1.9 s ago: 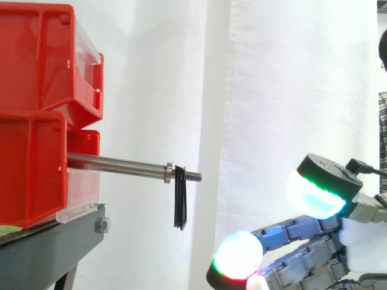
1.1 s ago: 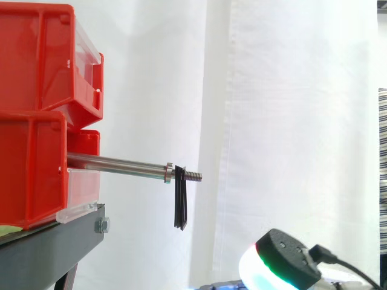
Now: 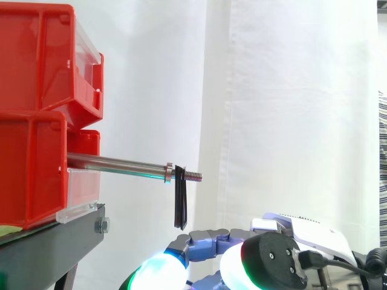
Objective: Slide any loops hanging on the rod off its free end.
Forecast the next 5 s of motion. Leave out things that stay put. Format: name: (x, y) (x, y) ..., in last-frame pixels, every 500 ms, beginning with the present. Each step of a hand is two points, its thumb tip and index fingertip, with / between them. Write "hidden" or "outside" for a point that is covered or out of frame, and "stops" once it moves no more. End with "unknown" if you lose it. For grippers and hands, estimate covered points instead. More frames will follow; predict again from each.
black rectangular loop: (178, 197) (178, 197) (178, 197) (178, 197) (178, 197) (180, 196) (180, 196) (193, 193) (205, 189) (222, 175) (221, 162)
black rectangular loop: (181, 198) (181, 198) (181, 198) (181, 198) (181, 198) (183, 196) (183, 196) (195, 192) (207, 188) (225, 173) (237, 152)
black rectangular loop: (184, 198) (184, 198) (184, 198) (184, 198) (184, 198) (192, 196) (192, 196) (206, 190) (219, 184) (236, 169) (242, 150)
five-fingered robot hand: (226, 268)/(151, 283) (218, 248)/(151, 266) (208, 231)/(149, 251) (205, 220)/(150, 245) (197, 214)/(150, 239) (191, 213)/(163, 233) (190, 213)/(164, 233) (207, 206)/(183, 228) (225, 199)/(201, 223) (242, 183)/(219, 209) (239, 163)/(217, 184)

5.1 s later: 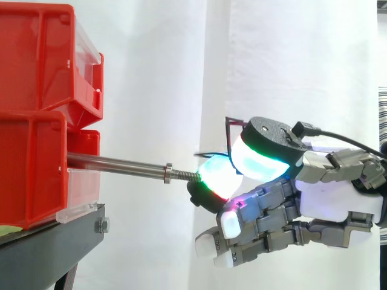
black rectangular loop: (220, 159) (219, 144) (221, 138) (224, 135) (221, 137) (219, 138) (216, 140) (217, 139) (220, 134) (225, 127) (225, 127)
black rectangular loop: (239, 147) (238, 133) (239, 126) (249, 127) (250, 122) (245, 121) (239, 119) hidden hidden hidden hidden
black rectangular loop: (242, 146) (241, 133) (243, 127) (247, 126) (251, 117) hidden hidden hidden hidden hidden hidden
five-fingered robot hand: (238, 158)/(216, 179) (235, 141)/(216, 164) (238, 132)/(218, 158) (242, 136)/(221, 155) (250, 127)/(218, 157) (249, 112)/(216, 158) (247, 98)/(213, 158) (248, 93)/(214, 158) (236, 103)/(216, 153) (231, 118)/(218, 150) (232, 118)/(219, 149)

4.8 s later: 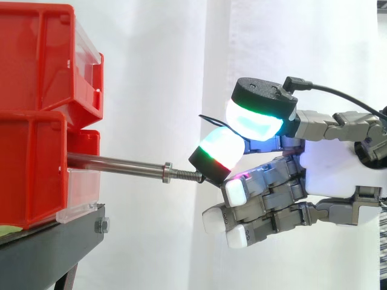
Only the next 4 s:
black rectangular loop: (225, 126) (224, 127) (276, 145) (324, 164) (334, 170) stops
five-fingered robot hand: (232, 118)/(219, 149) (233, 118)/(220, 150) (286, 136)/(275, 169) (337, 155)/(328, 188) (348, 162)/(339, 195) stops

